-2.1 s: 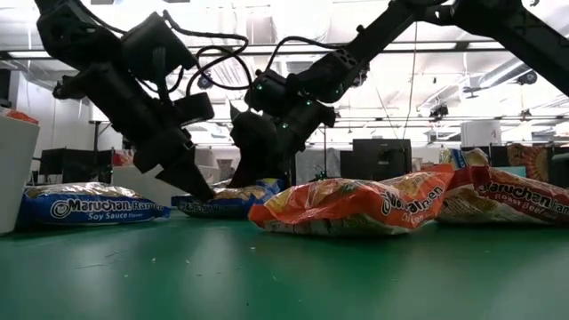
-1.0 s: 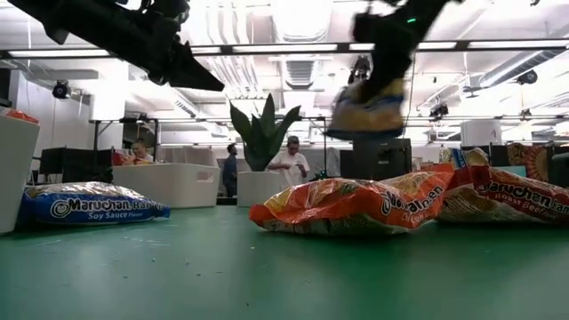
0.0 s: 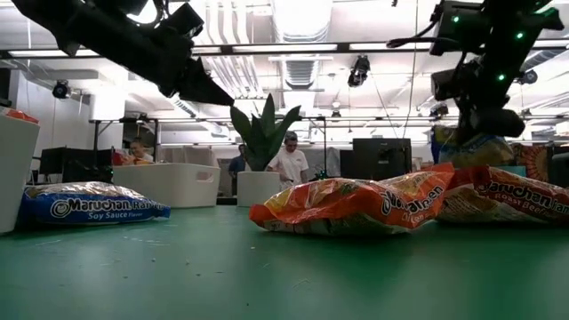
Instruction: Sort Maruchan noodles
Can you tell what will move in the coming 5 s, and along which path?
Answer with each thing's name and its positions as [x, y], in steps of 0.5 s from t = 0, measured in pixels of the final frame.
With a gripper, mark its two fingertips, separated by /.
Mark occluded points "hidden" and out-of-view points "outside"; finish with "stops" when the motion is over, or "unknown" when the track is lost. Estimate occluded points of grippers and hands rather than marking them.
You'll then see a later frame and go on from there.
blue soy sauce ramen packet: [475, 155] [460, 157] [454, 163] [454, 171] [457, 173] stops
robot's right gripper: [459, 139]/[459, 138] [441, 137]/[441, 136] [442, 141]/[441, 141] [440, 164]/[439, 163] [443, 174]/[442, 172] [440, 166]/[437, 157] [436, 149]/[434, 137] [397, 101]/[403, 98] [380, 69]/[382, 75] [392, 71]/[387, 82] [500, 73]/[473, 107]

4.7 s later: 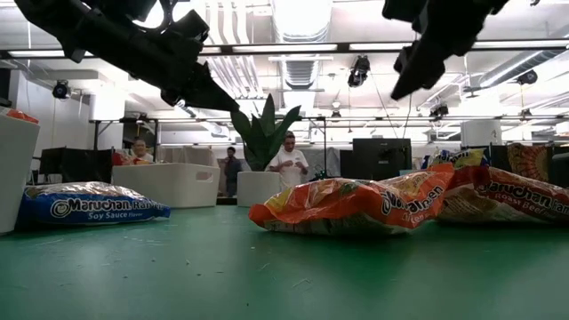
dark red roast beef ramen packet: [503, 196] [503, 196] [463, 196] [412, 196] [402, 197] stops
orange chicken ramen packet: [352, 204] [352, 204] [344, 204] [329, 206] stops
robot's right gripper: [408, 79]/[398, 96] [524, 118]/[497, 143] [456, 187]/[448, 190] [384, 166]/[383, 166] [380, 175]/[380, 175] [380, 143]/[380, 143] [363, 138]/[362, 139] [355, 195]/[355, 195] [356, 162]/[356, 162] [356, 193]/[356, 193] [345, 162]/[345, 162]

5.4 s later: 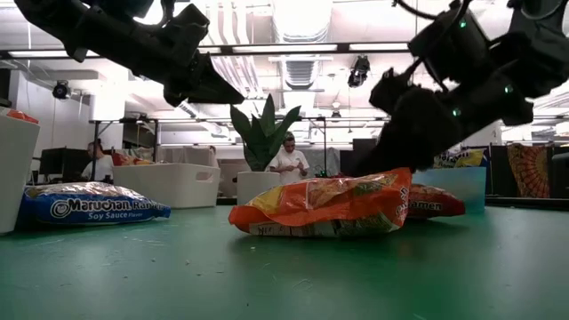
robot's left gripper: [241, 99]/[241, 99] [246, 89]/[246, 89] [281, 94]/[281, 94] [327, 141]/[327, 141] [334, 178]/[334, 178] [352, 195]/[352, 195] [344, 205]/[344, 205] [344, 206]/[344, 206] [344, 206]/[344, 206] [345, 204]/[345, 204] [347, 201]/[347, 201]
robot's right gripper: [347, 181]/[347, 181] [358, 162]/[358, 163] [408, 121]/[408, 122] [435, 143]/[441, 154] [441, 165]/[462, 188] [429, 181]/[454, 206] [421, 170]/[446, 197] [402, 179]/[425, 210] [381, 193]/[397, 218] [380, 194]/[390, 208] [380, 195]/[388, 207]

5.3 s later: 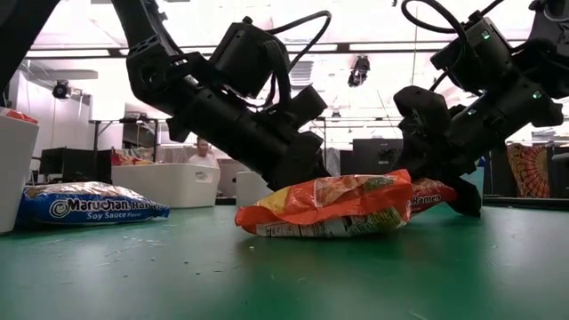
dark red roast beef ramen packet: [391, 195] [378, 157] [361, 127] [348, 107] [338, 120] [325, 126] [325, 128] [324, 129] [322, 132] [320, 126] [283, 122]
robot's left gripper: [349, 198]/[349, 198] [338, 154]/[338, 154] [326, 102]/[327, 102] [303, 32]/[307, 23] [314, 59]/[322, 48] [323, 105]/[332, 99] [326, 104]/[329, 102] [326, 105]/[327, 104] [324, 110]/[325, 109] [323, 110]/[325, 109] [308, 88]/[310, 88]
robot's right gripper: [381, 196]/[385, 202] [371, 146]/[373, 152] [366, 127]/[368, 131] [357, 98]/[358, 100] [349, 114]/[350, 115] [335, 114]/[336, 115] [336, 117]/[336, 118] [333, 121]/[334, 122] [331, 123]/[332, 125] [332, 105]/[336, 112] [346, 62]/[348, 75]

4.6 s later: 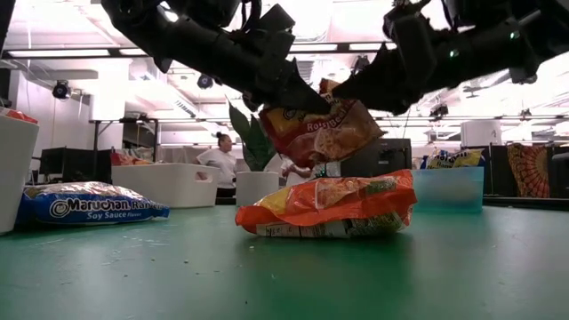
dark red roast beef ramen packet: [320, 124] [274, 122] [228, 119] [182, 116] [178, 119] [170, 140] [172, 163] [173, 174] stops
robot's left gripper: [323, 108]/[324, 107] [301, 85]/[303, 84] [236, 87]/[238, 87] [197, 107]/[198, 108] [189, 112]/[190, 114] [179, 132]/[181, 133] [184, 157]/[186, 158] [183, 168]/[185, 171] [177, 161]/[185, 169] [185, 139]/[194, 143] [210, 115]/[213, 108]
robot's right gripper: [335, 95]/[338, 103] [347, 60]/[350, 73] [349, 64]/[351, 75] [349, 64]/[352, 76] [349, 65]/[352, 76] [349, 65]/[352, 76] [349, 65]/[352, 76] [349, 65]/[352, 76] [349, 65]/[352, 76] [349, 65]/[352, 77] [350, 66]/[350, 82]

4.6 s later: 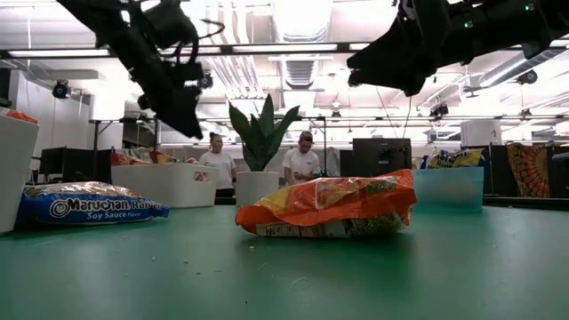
robot's left gripper: [191, 137]/[199, 138] [212, 109]/[211, 100] [226, 109]/[221, 98] [244, 116]/[241, 106] [248, 115]/[245, 104] [251, 111]/[249, 100] [256, 104]/[254, 92] [269, 83]/[268, 67] [280, 68]/[281, 45] [296, 133]/[298, 122] [288, 160]/[287, 159]
robot's right gripper: [349, 65]/[352, 78] [357, 70]/[355, 88] [404, 105]/[404, 127] [414, 98]/[421, 129] [408, 154]/[418, 177] [382, 179]/[391, 201] [360, 180]/[365, 194] [359, 182]/[359, 182] [342, 127]/[342, 127] [371, 146]/[371, 148] [376, 154]/[389, 179]

